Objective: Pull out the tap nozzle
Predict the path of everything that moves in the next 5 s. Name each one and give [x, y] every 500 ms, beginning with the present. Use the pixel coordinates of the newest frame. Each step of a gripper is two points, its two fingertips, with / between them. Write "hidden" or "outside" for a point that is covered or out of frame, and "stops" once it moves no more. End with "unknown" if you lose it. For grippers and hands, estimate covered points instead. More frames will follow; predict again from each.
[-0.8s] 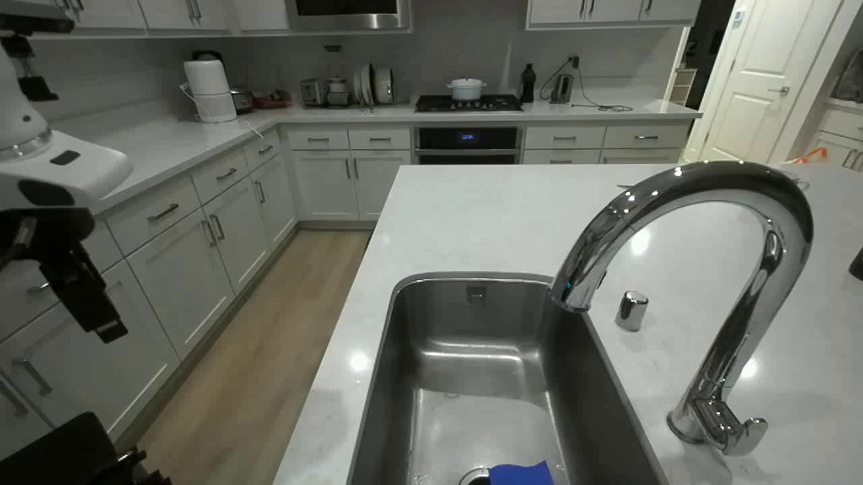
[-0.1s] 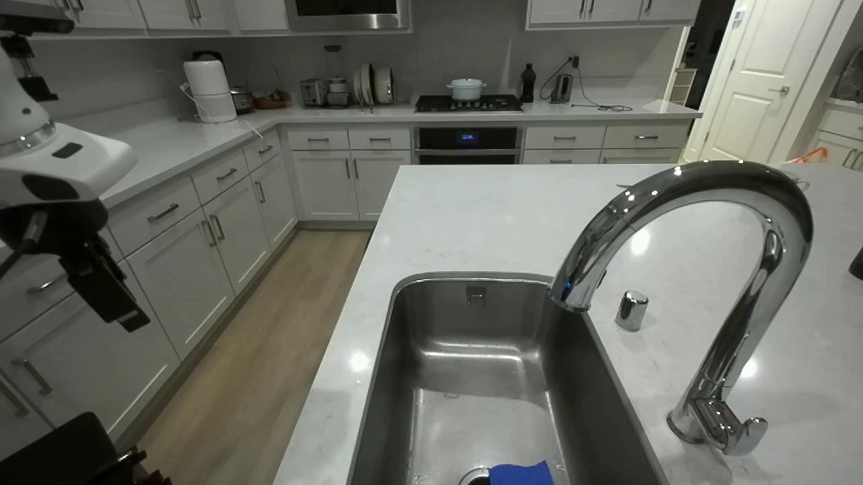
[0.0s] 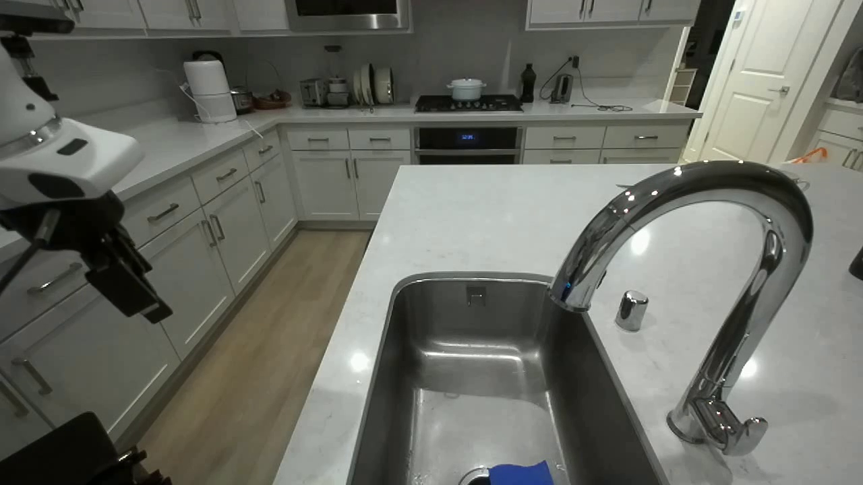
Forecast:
gripper: [165, 314]/[145, 273] [257, 291]/[247, 247] [315, 314]/[319, 267] [347, 343]/[363, 292] [378, 333]/[390, 284] [421, 313]/[428, 264] [473, 290]/[473, 246] [557, 287]/[544, 244] [621, 294]/[595, 249] [638, 284]/[618, 259] [625, 274]/[623, 272]

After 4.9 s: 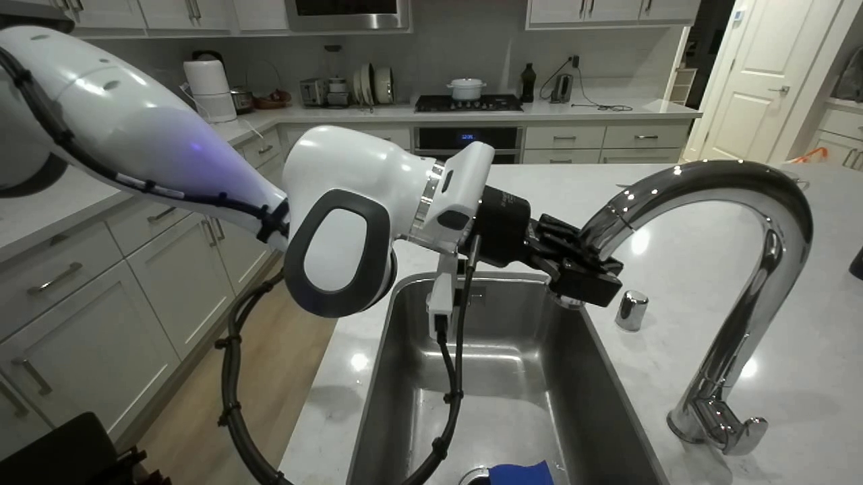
chrome tap nozzle: [583, 264] [574, 263] [565, 261] [554, 266] [532, 296] [510, 325] [494, 349] [544, 344] [583, 334] [570, 330] [564, 330]
gripper: [626, 274]/[623, 270] [622, 273]/[621, 272] [613, 271]/[612, 270] [584, 282]/[583, 281] [569, 301]/[569, 300] [533, 344]/[532, 343] [510, 372]/[509, 368] [499, 407]/[491, 380] [476, 417]/[467, 380] [429, 385]/[420, 350] [352, 357]/[350, 324]

